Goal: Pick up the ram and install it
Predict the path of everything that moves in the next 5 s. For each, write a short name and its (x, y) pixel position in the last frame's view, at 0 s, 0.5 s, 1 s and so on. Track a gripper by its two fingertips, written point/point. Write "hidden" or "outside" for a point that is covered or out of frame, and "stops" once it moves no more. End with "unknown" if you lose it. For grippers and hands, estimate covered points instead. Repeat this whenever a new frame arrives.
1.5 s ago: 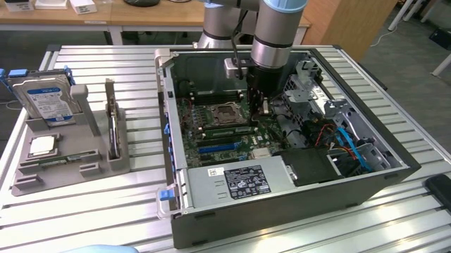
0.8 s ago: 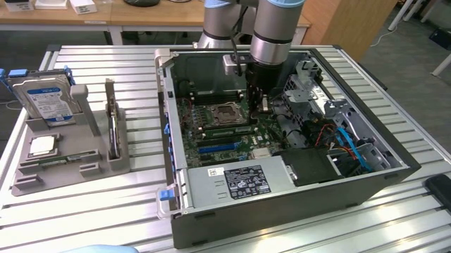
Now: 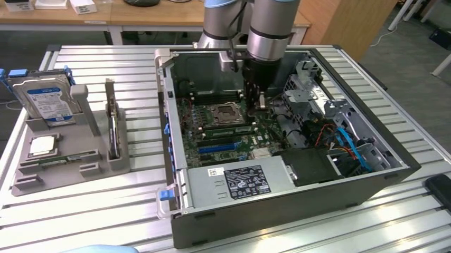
gripper: (249, 121)/(249, 121) (246, 120)/(246, 120) (243, 118)/(243, 119) (241, 117)/(241, 117) (239, 115)/(239, 115) (237, 113)/(237, 113) stops

